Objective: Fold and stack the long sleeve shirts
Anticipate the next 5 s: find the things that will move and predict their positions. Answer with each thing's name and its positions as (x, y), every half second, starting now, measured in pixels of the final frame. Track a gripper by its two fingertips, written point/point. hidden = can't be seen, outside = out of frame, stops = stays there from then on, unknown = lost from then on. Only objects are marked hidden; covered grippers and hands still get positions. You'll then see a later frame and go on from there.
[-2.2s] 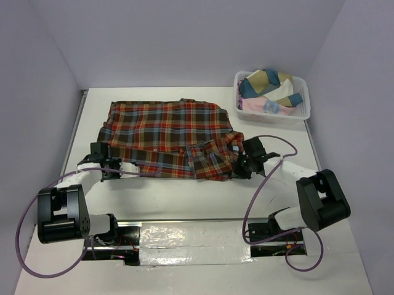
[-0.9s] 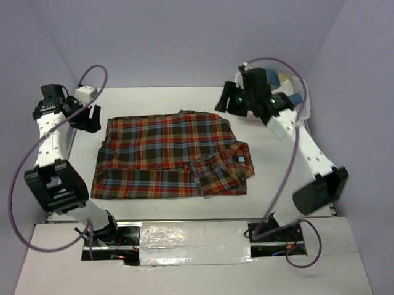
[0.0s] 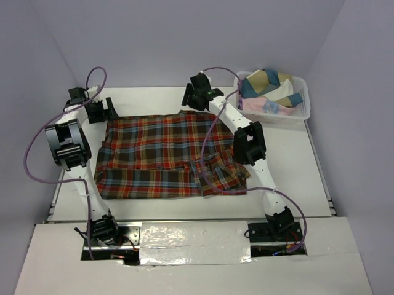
red plaid long sleeve shirt: (171, 156) (171, 156) (171, 156) (172, 155) (171, 157) (173, 167) stops
robot's left gripper: (105, 121)/(119, 118) (109, 120)/(123, 118) (111, 120)/(123, 119) (121, 124)/(121, 124) (115, 127)/(115, 127) (117, 161)/(117, 161) (120, 162)/(120, 162) stops
robot's right gripper: (183, 104)/(194, 108) (185, 109)/(196, 113) (190, 114)/(190, 114) (189, 109)/(189, 109) (195, 114)/(195, 114) (200, 172)/(207, 168) (174, 120)/(186, 118) (173, 133)/(183, 135) (176, 141)/(177, 141) (172, 130)/(178, 131) (168, 130)/(177, 132)

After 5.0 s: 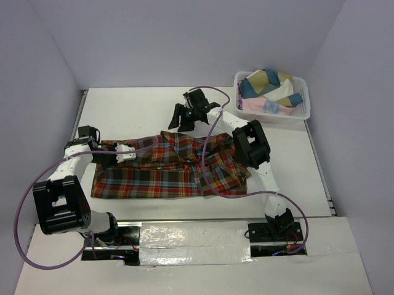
robot's left gripper: (121, 162)/(121, 162) (121, 163)/(121, 163) (121, 162)/(121, 162) (121, 162)/(121, 162) (121, 162)/(121, 162) (121, 158)/(121, 158) (120, 148)/(120, 148) (121, 149)/(121, 149) stops
robot's right gripper: (169, 129)/(177, 131) (157, 130)/(166, 129) (157, 128)/(164, 126) (161, 136)/(163, 136) (165, 134)/(167, 133) (170, 123)/(170, 123) (188, 100)/(188, 100) (171, 161)/(177, 155) (195, 120)/(203, 119) (200, 135)/(211, 138) (196, 137)/(205, 141)

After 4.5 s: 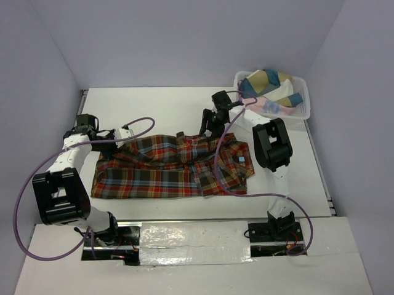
red plaid long sleeve shirt: (173, 167) (172, 166) (172, 166) (172, 166) (172, 166) (172, 166) (176, 148) (175, 150) (173, 162) (173, 167) (172, 167)
robot's left gripper: (122, 151)/(122, 151) (122, 151)/(122, 151) (122, 151)/(122, 151) (121, 150)/(121, 150) (121, 151)/(121, 151) (121, 147)/(121, 147) (116, 116)/(116, 116) (118, 114)/(118, 114) (117, 161)/(117, 161) (117, 153)/(117, 163) (121, 159)/(121, 167)
robot's right gripper: (200, 135)/(210, 137) (196, 138)/(204, 141) (197, 138)/(203, 140) (199, 130)/(209, 130) (194, 134)/(202, 136) (200, 133)/(200, 133) (237, 42)/(237, 42) (235, 51)/(235, 51) (227, 115)/(227, 115) (228, 136)/(228, 136) (228, 136)/(228, 136)

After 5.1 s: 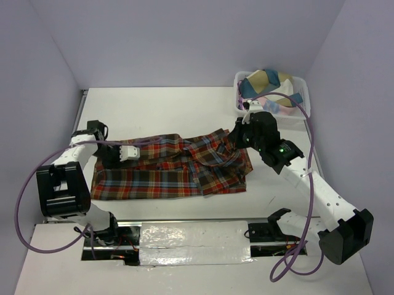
red plaid long sleeve shirt: (172, 167) (173, 165) (174, 156) (173, 151) (173, 164) (172, 167) stops
robot's left gripper: (120, 163)/(120, 168) (115, 163)/(115, 163) (109, 115)/(109, 115) (113, 124)/(113, 124) (111, 161)/(111, 161) (111, 159)/(108, 169) (139, 112)/(144, 131) (163, 135)/(169, 149) (169, 146)/(173, 161) (168, 147)/(172, 162) (185, 149)/(185, 166)
robot's right gripper: (228, 136)/(228, 136) (232, 128)/(232, 128) (239, 73)/(239, 73) (241, 70)/(241, 70) (231, 131)/(231, 131) (225, 149)/(225, 149) (210, 162)/(211, 162) (191, 182)/(202, 166) (207, 175)/(217, 170) (210, 175)/(211, 175) (214, 165)/(214, 165)

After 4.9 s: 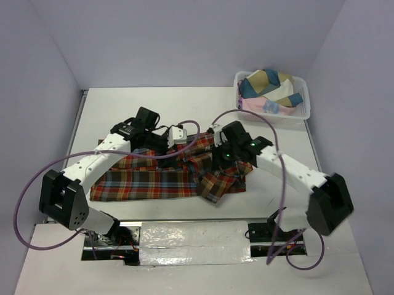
red plaid long sleeve shirt: (172, 167) (172, 167) (172, 166) (172, 166) (172, 166) (172, 166) (173, 163) (175, 158) (175, 158) (173, 164) (172, 166)
robot's left gripper: (178, 150)/(179, 166) (212, 156)/(209, 173) (215, 172)/(215, 172) (208, 160)/(208, 160) (204, 168)/(204, 168) (209, 160)/(209, 160) (207, 125)/(207, 125) (202, 92)/(202, 92) (202, 91)/(202, 91) (204, 117)/(204, 117) (206, 149)/(206, 149)
robot's right gripper: (212, 168)/(212, 168) (215, 163)/(215, 163) (215, 156)/(215, 156) (228, 148)/(236, 144) (225, 143)/(225, 143) (213, 149)/(213, 149) (223, 138)/(223, 138) (240, 150)/(240, 150) (219, 160)/(219, 160) (237, 152)/(237, 152) (235, 138)/(235, 138)

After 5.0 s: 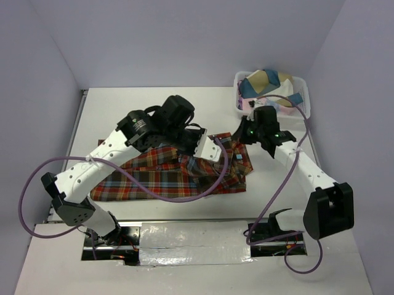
robot's left gripper: (205, 151)/(205, 151) (205, 140)/(205, 140) (203, 127)/(203, 127) (203, 138)/(203, 139) (205, 172)/(204, 182) (196, 143)/(198, 161) (101, 153)/(116, 156) (104, 158)/(112, 159) (108, 158)/(108, 158) (103, 145)/(114, 147) (100, 141)/(113, 143)
robot's right gripper: (232, 137)/(232, 137) (203, 154)/(203, 154) (224, 149)/(224, 149) (238, 144)/(238, 144) (241, 149)/(241, 149) (235, 148)/(240, 150) (227, 152)/(233, 155) (228, 154)/(228, 154) (233, 154)/(233, 154) (236, 143)/(244, 145) (226, 137)/(234, 139)

